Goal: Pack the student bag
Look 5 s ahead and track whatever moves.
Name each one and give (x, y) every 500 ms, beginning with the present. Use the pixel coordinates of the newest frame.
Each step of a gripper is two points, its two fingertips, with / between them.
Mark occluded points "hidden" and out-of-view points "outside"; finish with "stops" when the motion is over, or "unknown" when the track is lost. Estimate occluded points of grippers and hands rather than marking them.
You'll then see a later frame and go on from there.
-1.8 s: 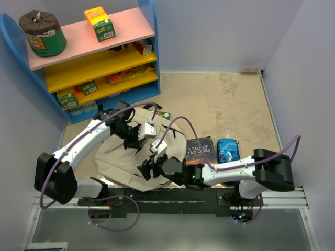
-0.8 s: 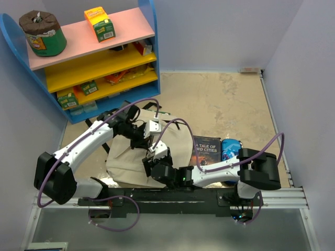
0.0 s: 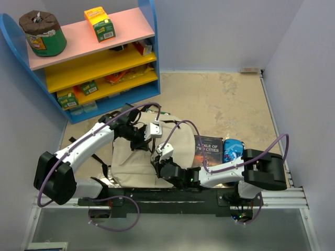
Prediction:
beige backpack: (152, 151) (151, 153) (151, 153) (151, 152) (151, 152) (145, 149) (136, 143) (141, 146) (143, 148) stops
robot's left gripper: (148, 149)/(148, 149) (146, 126)/(146, 126) (145, 119)/(146, 120) (123, 104)/(136, 117) (110, 133)/(120, 143) (121, 129)/(121, 129) (130, 108)/(131, 108) (126, 114)/(129, 117) (127, 115)/(130, 118) (145, 135)/(148, 140) (147, 134)/(149, 139)
robot's right gripper: (152, 162)/(152, 162) (152, 166)/(152, 166) (150, 169)/(154, 166) (164, 119)/(182, 115) (172, 128)/(185, 124) (182, 130)/(182, 130) (168, 154)/(178, 150) (168, 140)/(178, 137) (180, 136)/(191, 133) (171, 139)/(180, 134) (166, 134)/(174, 132)

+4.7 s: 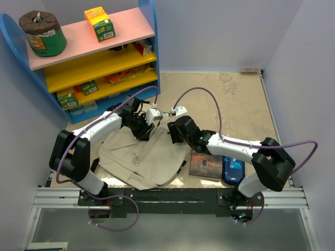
robot's left gripper: (146, 135)/(148, 140) (146, 135)/(148, 139) (147, 130)/(149, 135) (148, 141)/(150, 145) (147, 141)/(148, 141) (145, 140)/(145, 140) (145, 140)/(145, 140) (144, 139)/(144, 140) (142, 136)/(142, 136) stops
robot's right gripper: (171, 135)/(179, 131) (165, 134)/(172, 132) (170, 125)/(175, 122) (169, 138)/(175, 130) (166, 135)/(170, 128) (165, 128)/(169, 122) (167, 126)/(167, 126) (173, 120)/(173, 120) (168, 133)/(173, 126) (164, 131)/(167, 126) (165, 126)/(165, 126)

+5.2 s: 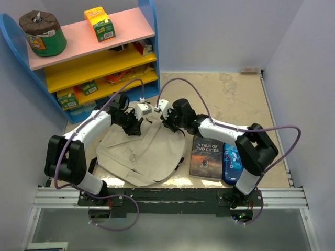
robot's left gripper: (140, 134)/(141, 134) (155, 129)/(155, 130) (164, 121)/(164, 125) (159, 117)/(160, 124) (165, 126)/(164, 132) (162, 130)/(162, 130) (162, 128)/(162, 128) (160, 123)/(160, 124) (165, 114)/(166, 118) (177, 114)/(175, 129) (184, 125)/(180, 135)
robot's right gripper: (165, 124)/(165, 124) (168, 127)/(168, 127) (169, 128)/(169, 128) (166, 129)/(166, 129) (166, 130)/(166, 130) (167, 128)/(167, 128) (171, 127)/(171, 127) (180, 133)/(180, 133) stops

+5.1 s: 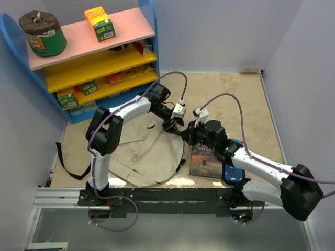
beige backpack: (143, 147) (145, 145) (150, 141) (154, 137) (154, 137) (154, 138) (154, 138) (154, 138) (154, 138) (154, 138) (154, 141)
robot's left gripper: (184, 126)/(181, 135) (182, 126)/(182, 126) (181, 115)/(181, 115) (177, 101)/(177, 102) (175, 101)/(176, 101) (166, 99)/(172, 108) (171, 125)/(178, 136) (179, 123)/(184, 134) (179, 133)/(179, 133) (174, 128)/(174, 128) (170, 137)/(170, 137)
robot's right gripper: (179, 134)/(179, 134) (182, 132)/(182, 132) (183, 136)/(183, 136) (178, 148)/(178, 148) (177, 157)/(177, 157) (177, 157)/(177, 157) (175, 156)/(175, 156) (175, 157)/(175, 157) (175, 156)/(176, 156) (184, 133)/(197, 133) (179, 118)/(194, 115)

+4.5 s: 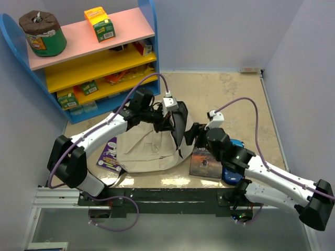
beige backpack: (154, 138) (154, 140) (151, 146) (152, 144) (168, 128) (185, 116) (183, 118) (178, 121) (176, 123) (174, 124) (172, 125)
robot's left gripper: (174, 128)/(174, 128) (170, 137)/(170, 137) (164, 148)/(164, 148) (163, 147)/(163, 147) (170, 121)/(170, 121) (174, 108)/(174, 108) (168, 109)/(168, 109) (162, 109)/(162, 109) (161, 112)/(161, 112) (158, 113)/(158, 113) (156, 114)/(156, 114)
robot's right gripper: (184, 133)/(197, 133) (179, 118)/(194, 115) (174, 116)/(187, 108) (172, 125)/(178, 119) (194, 104)/(194, 104) (216, 106)/(216, 106) (206, 112)/(224, 117) (209, 132)/(226, 139) (204, 145)/(219, 153) (205, 157)/(222, 165) (202, 162)/(220, 167)

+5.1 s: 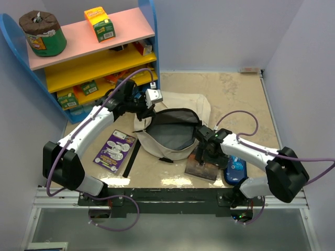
beige backpack: (172, 125) (171, 125) (168, 125) (165, 124) (165, 124) (166, 125) stops
A Tale of Two Cities book: (205, 157) (196, 154) (189, 148) (189, 150) (192, 153) (193, 167) (193, 174) (193, 174) (193, 174) (191, 174) (188, 173)
robot's left gripper: (156, 114)/(156, 114) (155, 113)/(155, 113) (153, 113)/(153, 113) (152, 112)/(152, 112) (157, 106)/(157, 107) (159, 109)/(159, 109) (164, 114)/(164, 114) (163, 114)/(163, 114) (163, 116)/(163, 116) stops
robot's right gripper: (200, 162)/(218, 168) (190, 161)/(206, 169) (190, 158)/(194, 161) (191, 157)/(191, 158) (201, 152)/(202, 152) (192, 132)/(193, 132) (183, 122)/(190, 124) (192, 158)/(210, 165) (198, 166)/(215, 174) (194, 160)/(210, 168) (193, 160)/(205, 166)

